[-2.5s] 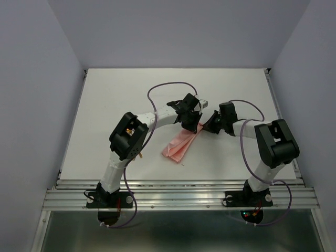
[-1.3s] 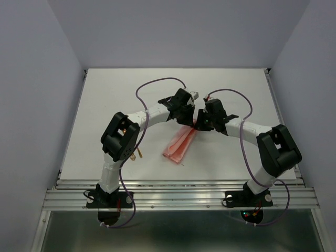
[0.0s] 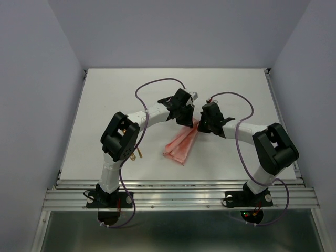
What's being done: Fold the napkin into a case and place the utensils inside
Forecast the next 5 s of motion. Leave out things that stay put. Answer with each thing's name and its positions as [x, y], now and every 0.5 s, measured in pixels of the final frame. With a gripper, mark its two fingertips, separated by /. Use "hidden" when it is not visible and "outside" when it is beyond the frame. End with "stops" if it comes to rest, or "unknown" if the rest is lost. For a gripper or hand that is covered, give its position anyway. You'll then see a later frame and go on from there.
pink napkin: [183, 142] [182, 142] [181, 143] [180, 143] [181, 143] [181, 142] [180, 140] [180, 139] [180, 138] [179, 136] [178, 135]
robot's left gripper: [193, 127]/[193, 127] [192, 129]/[192, 129] [189, 130]/[189, 130] [187, 132]/[187, 132] [189, 131]/[189, 131] [189, 130]/[189, 130] [191, 128]/[191, 128] [193, 128]/[193, 128] [193, 129]/[193, 129] [195, 127]/[195, 127] [195, 130]/[195, 130]

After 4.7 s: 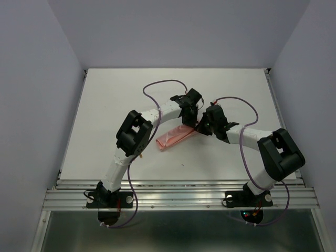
pink napkin: [178, 135] [180, 136] [181, 137] [182, 139] [183, 142] [187, 146] stops
robot's left gripper: [195, 128]/[195, 128] [196, 130]/[196, 130] [196, 130]/[196, 130] [196, 132]/[196, 132] [198, 133]/[198, 133] [198, 136]/[198, 136] [199, 136]/[199, 136] [199, 136]/[199, 136] [194, 136]/[200, 137] [186, 134]/[186, 134] [193, 136]/[193, 136]
robot's right gripper: [194, 129]/[194, 129] [197, 129]/[202, 132] [202, 133]/[206, 136] [201, 132]/[202, 133] [201, 132]/[202, 133] [201, 127]/[202, 127] [200, 129]/[200, 129] stops

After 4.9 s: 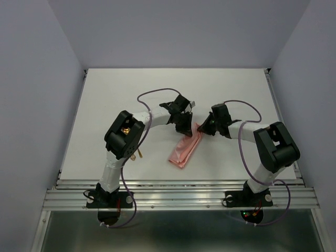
pink napkin: [186, 145] [188, 146] [188, 145] [188, 143] [188, 141] [190, 137] [191, 133] [191, 132] [191, 132] stops
robot's left gripper: [192, 135]/[192, 135] [196, 139]/[196, 139] [198, 139]/[198, 139] [198, 138]/[198, 138] [198, 137]/[198, 137] [196, 135]/[197, 135] [186, 135]/[186, 135] [183, 141]/[183, 141] [185, 142]/[185, 142] [187, 144]/[187, 144] [188, 145]/[188, 145]
robot's right gripper: [199, 129]/[199, 129] [199, 129]/[199, 129] [201, 130]/[209, 136] [192, 142]/[200, 149] [193, 145]/[194, 146] [195, 143]/[195, 143] [197, 137]/[197, 137] [196, 134]/[199, 135] [193, 134]/[200, 140] [191, 135]/[195, 139] [193, 139]/[193, 139]

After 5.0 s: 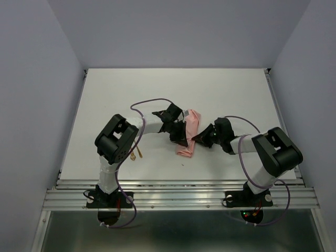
robot's left gripper: [187, 145]/[187, 145] [189, 135]/[189, 135] [191, 125]/[191, 125] [194, 124]/[194, 124] [196, 121]/[196, 121] [193, 123]/[193, 123] [201, 106]/[201, 106] [195, 116]/[195, 116] [193, 117]/[193, 117] [192, 116]/[192, 116] [189, 112]/[189, 112]

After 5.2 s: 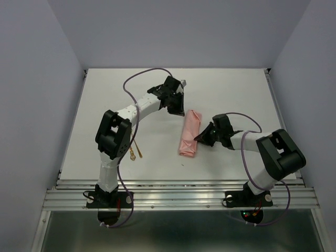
pink napkin: [191, 133] [188, 131] [188, 131] [188, 131] [188, 131] [188, 129] [196, 131] [206, 135] [213, 137] [212, 136] [208, 132]
robot's left gripper: [184, 115]/[184, 115] [178, 111]/[180, 112] [195, 126]/[204, 129] [192, 132]/[199, 135] [191, 134]/[197, 138] [192, 135]/[192, 135] [198, 135]/[198, 135] [206, 136]/[206, 136] [216, 135]/[216, 135] [209, 132]/[209, 132] [200, 130]/[203, 129]
robot's right gripper: [195, 138]/[195, 138] [205, 121]/[212, 128] [225, 126]/[232, 136] [224, 128]/[232, 137] [223, 128]/[231, 137] [223, 128]/[231, 137] [223, 128]/[231, 137] [226, 122]/[234, 132] [233, 115]/[242, 125] [233, 117]/[242, 126] [227, 121]/[236, 130]

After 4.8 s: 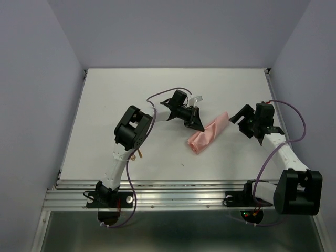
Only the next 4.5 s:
robot's left gripper: [204, 131]/[204, 131] [190, 124]/[195, 124] [193, 123]/[193, 123] [189, 139]/[189, 139] [190, 132]/[190, 132] [188, 134]/[188, 134] [194, 143]/[194, 143] [188, 145]/[188, 145] [156, 118]/[157, 118] [135, 137]/[145, 134]
robot's right gripper: [230, 119]/[239, 128] [225, 122]/[231, 127] [214, 120]/[214, 120] [212, 121]/[212, 121] [210, 125]/[210, 125] [211, 120]/[211, 120] [214, 117]/[214, 117] [214, 118]/[214, 118] [215, 104]/[219, 107] [213, 109]/[220, 114]

